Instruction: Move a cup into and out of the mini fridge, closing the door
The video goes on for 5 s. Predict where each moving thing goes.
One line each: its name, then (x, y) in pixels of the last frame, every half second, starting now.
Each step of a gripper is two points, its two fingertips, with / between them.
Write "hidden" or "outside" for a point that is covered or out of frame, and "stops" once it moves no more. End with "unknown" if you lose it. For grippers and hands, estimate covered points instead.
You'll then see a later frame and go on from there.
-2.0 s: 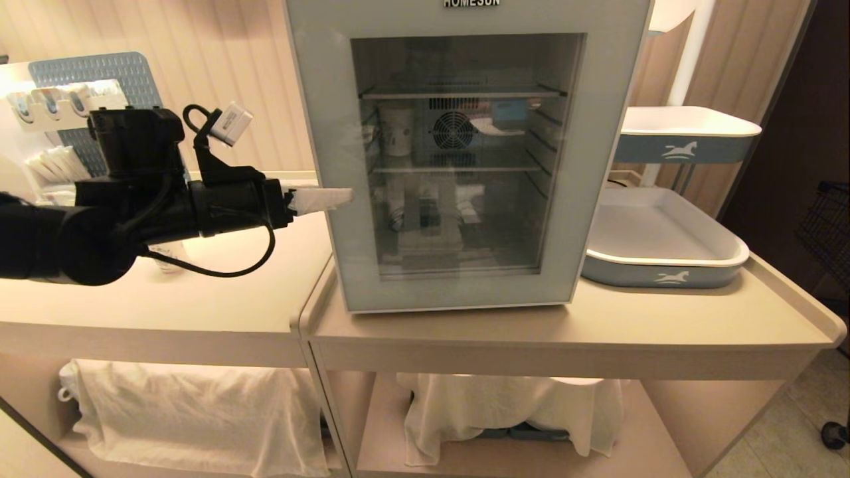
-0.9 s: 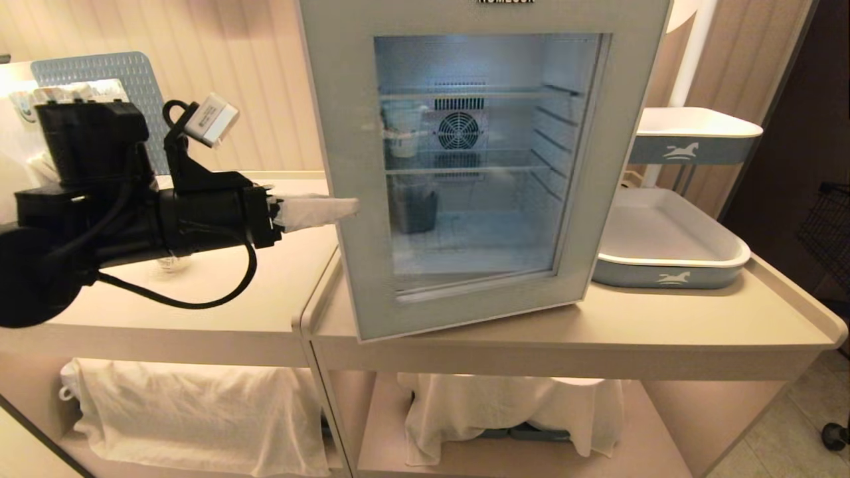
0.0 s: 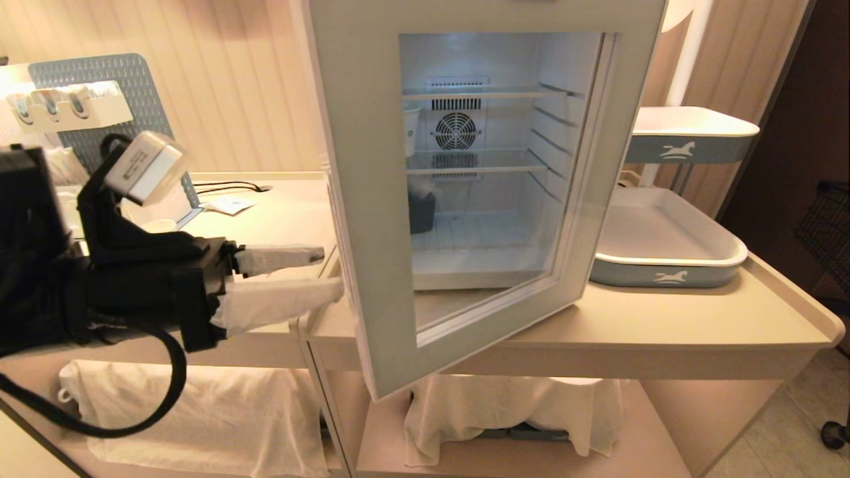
mini fridge glass door: (493, 174) (498, 176) (498, 177) (498, 177) (498, 177) (501, 179) (523, 195) (616, 220) (694, 225) (709, 226) (719, 223)
robot's left gripper: (318, 244)/(338, 276) (262, 253)/(276, 278) (247, 225)/(249, 226) (283, 191)/(286, 192) (320, 185)/(322, 186) (365, 192)/(367, 192) (417, 190)/(420, 190) (508, 195)/(513, 196) (516, 185)/(521, 186) (552, 196)/(557, 196) (647, 257)/(653, 258)

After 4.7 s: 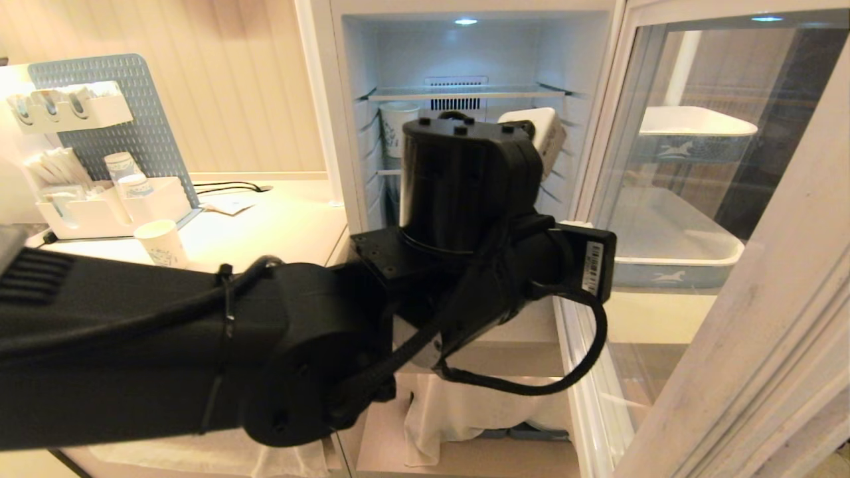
mini fridge glass door: (711, 226) (726, 220) (736, 213) (737, 208) (737, 208) (737, 208) (737, 208) (737, 208) (737, 208) (737, 208) (711, 193)
white paper cup with blue print: (163, 246) (163, 246) (163, 246) (163, 246) hidden (163, 246) (163, 246) (163, 246) (163, 246) (163, 246) (179, 235)
robot's left gripper: (591, 222)/(595, 223) (685, 281)/(690, 283) (537, 256)/(540, 257) (357, 226)/(360, 226) (264, 264)/(267, 265) (133, 326)/(137, 326) (63, 433)/(67, 434) outside outside stops

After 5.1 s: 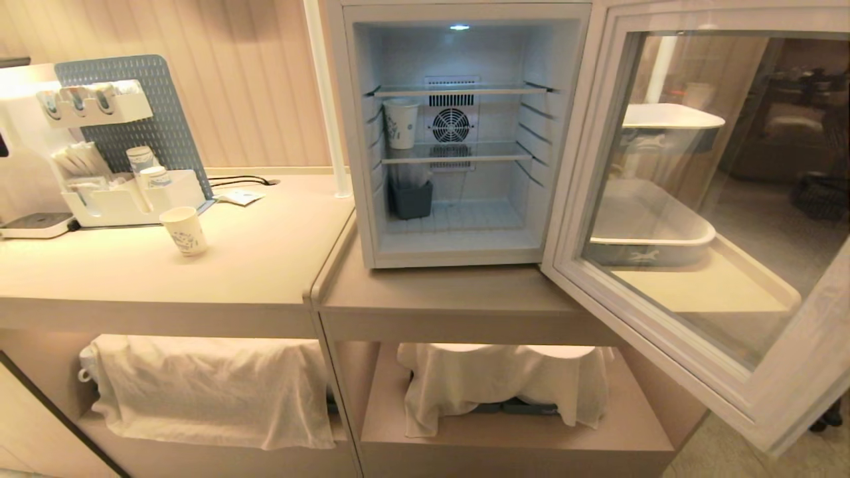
mini fridge glass door: (703, 187) (686, 178) (696, 177) (738, 175) (785, 174) (810, 168) (815, 177) (819, 199) (830, 217) (841, 236) hidden
white paper cup with blue print: (185, 231) (197, 222) (200, 222) (236, 221) (276, 220) (317, 220) (359, 219) (401, 218) (442, 217) (484, 216) (506, 219)

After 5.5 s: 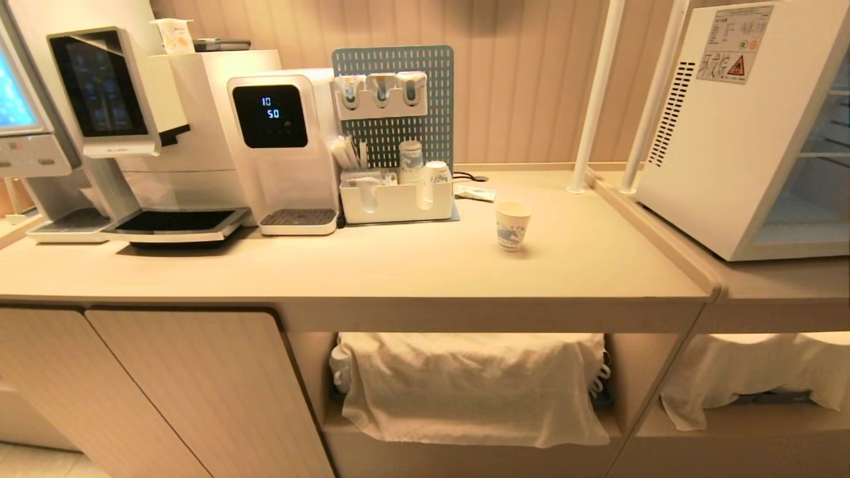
white paper cup with blue print: (511, 226) (522, 241) (528, 251) stops
robot's right gripper: outside outside outside outside outside outside (808, 306)/(809, 307) (656, 286)/(657, 287) (620, 303)/(621, 303) (575, 277)/(576, 277) (533, 278)/(556, 275)

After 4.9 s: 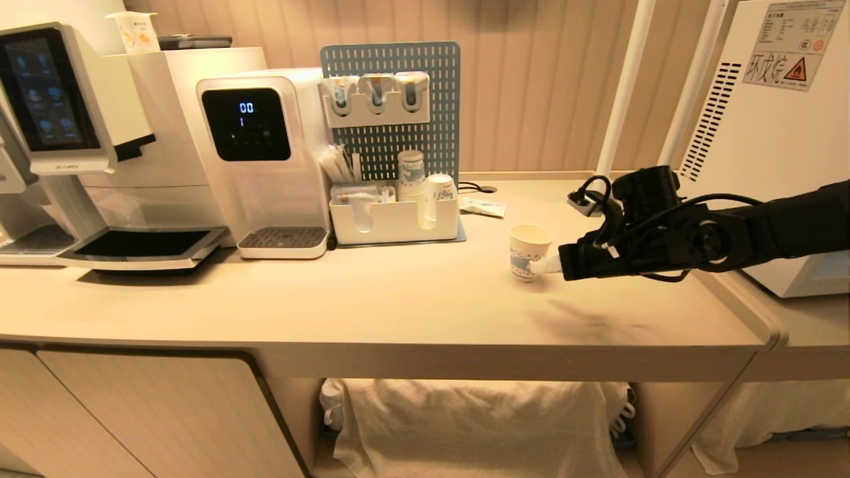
white paper cup with blue print: (529, 252) (529, 252) (529, 252) (529, 252) (529, 252) (529, 253) (532, 254) (571, 252) hidden hidden hidden
robot's right gripper: (537, 273)/(555, 270) (533, 282)/(564, 277) (528, 278)/(565, 267) (519, 270)/(558, 258) (510, 266)/(549, 253) (514, 264)/(540, 256) (519, 266)/(538, 260) (544, 263)/(565, 257) (663, 290)/(693, 282) (831, 462)/outside outside

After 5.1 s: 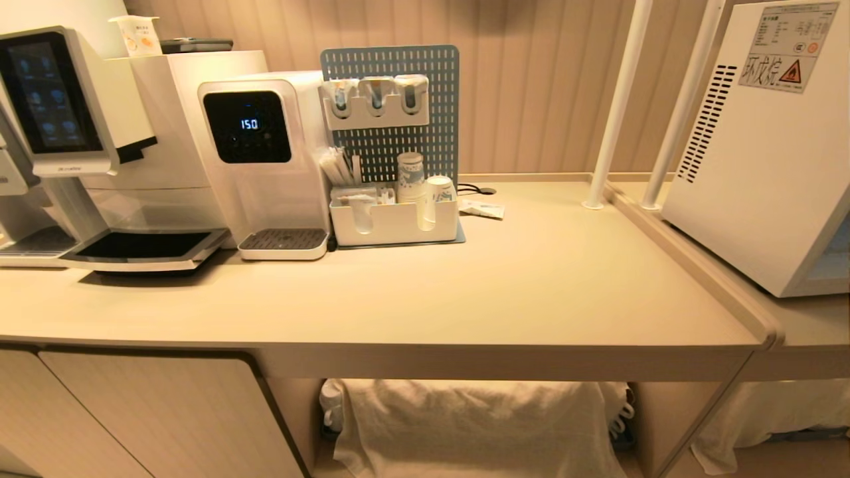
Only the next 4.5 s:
mini fridge glass door: hidden hidden hidden hidden hidden hidden (819, 252) (815, 246) (810, 237) (805, 228)

